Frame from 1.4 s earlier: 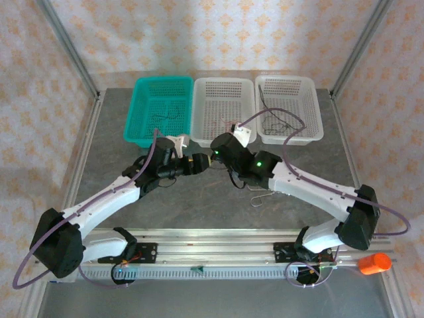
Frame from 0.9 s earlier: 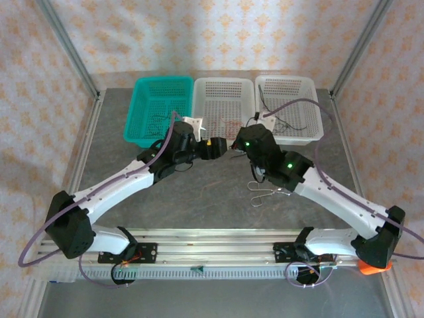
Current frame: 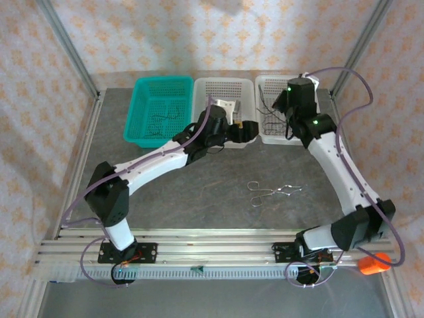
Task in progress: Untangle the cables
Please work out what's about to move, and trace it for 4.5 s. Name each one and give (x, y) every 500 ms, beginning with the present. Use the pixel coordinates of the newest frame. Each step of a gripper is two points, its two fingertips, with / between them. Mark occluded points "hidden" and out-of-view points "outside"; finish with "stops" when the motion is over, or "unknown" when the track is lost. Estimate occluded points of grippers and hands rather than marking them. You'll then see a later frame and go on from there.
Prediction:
thin black cable: (274, 117) (283, 114) stops
robot's left gripper: (241, 124)/(257, 125) (255, 117)/(271, 118) (260, 124)/(276, 125) (259, 123)/(275, 125) (240, 118)/(261, 120) (188, 136)/(212, 136) (145, 147)/(170, 144) (124, 154)/(150, 148) (123, 150)/(148, 147) (118, 154)/(142, 149)
robot's right gripper: (287, 96)/(287, 96) (300, 94)/(300, 94) (290, 101)/(290, 101) (284, 97)/(296, 102) (275, 85)/(295, 96) (279, 119)/(301, 128) (295, 146)/(316, 156) (298, 155)/(320, 166) (293, 148)/(316, 156) (293, 148)/(316, 156)

